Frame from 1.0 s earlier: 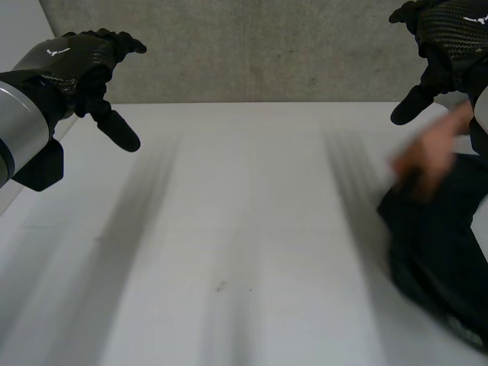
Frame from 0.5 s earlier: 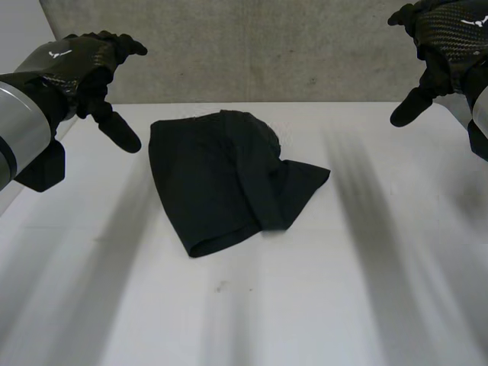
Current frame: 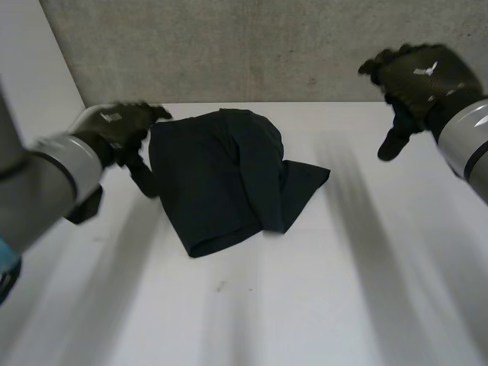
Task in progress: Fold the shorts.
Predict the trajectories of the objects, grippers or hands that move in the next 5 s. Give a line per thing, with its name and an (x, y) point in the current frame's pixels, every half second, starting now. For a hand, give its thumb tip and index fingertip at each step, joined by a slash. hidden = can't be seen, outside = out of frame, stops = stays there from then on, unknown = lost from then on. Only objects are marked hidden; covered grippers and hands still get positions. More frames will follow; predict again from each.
dark shorts: (225, 177) (225, 177) (220, 170) (201, 174) (191, 178) (189, 179) (167, 187) (163, 187) (174, 189) (232, 182) (254, 101)
left robot hand: (152, 194)/(171, 117) (204, 265)/(217, 223) (154, 214)/(160, 190) (129, 176)/(132, 138) (152, 201)/(162, 160) (158, 183)/(166, 167) (164, 131)/(173, 117) (167, 120)/(175, 104) (155, 135)/(163, 119) (125, 183)/(139, 169) outside
right robot hand: (383, 157)/(360, 71) (345, 247)/(323, 187) (345, 251)/(318, 184) (344, 255)/(313, 184) (343, 255)/(313, 185) (327, 243)/(304, 174) (255, 226)/(252, 167) (250, 213)/(252, 180) (283, 192)/(275, 166) (374, 131)/(357, 111) outside

